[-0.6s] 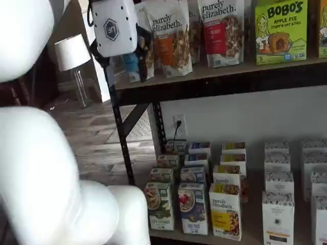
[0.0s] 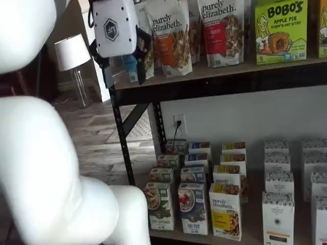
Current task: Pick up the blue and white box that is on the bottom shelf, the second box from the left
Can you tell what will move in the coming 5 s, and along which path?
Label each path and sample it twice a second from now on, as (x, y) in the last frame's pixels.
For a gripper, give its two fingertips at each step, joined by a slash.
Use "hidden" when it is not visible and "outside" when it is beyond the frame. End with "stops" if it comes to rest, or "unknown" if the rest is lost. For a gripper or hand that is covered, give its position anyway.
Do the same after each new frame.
gripper: (110, 83)/(140, 80) (114, 92)/(143, 89) (121, 109)/(149, 106) (127, 123)/(154, 121) (131, 130)/(157, 129) (136, 138)/(160, 136) (142, 150)/(165, 148) (142, 165)/(165, 164) (149, 173)/(170, 172) (155, 178)/(176, 179) (160, 182)/(180, 182)

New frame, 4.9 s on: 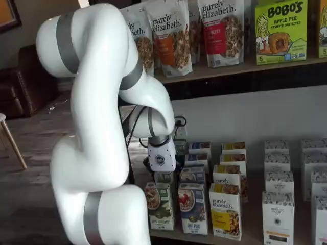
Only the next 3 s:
gripper: (158, 181)/(179, 180) (164, 186)/(184, 186) (170, 191)/(189, 191) (173, 193)/(192, 192) (175, 192)/(194, 192) (176, 192)/(194, 192) (178, 190)/(196, 190)

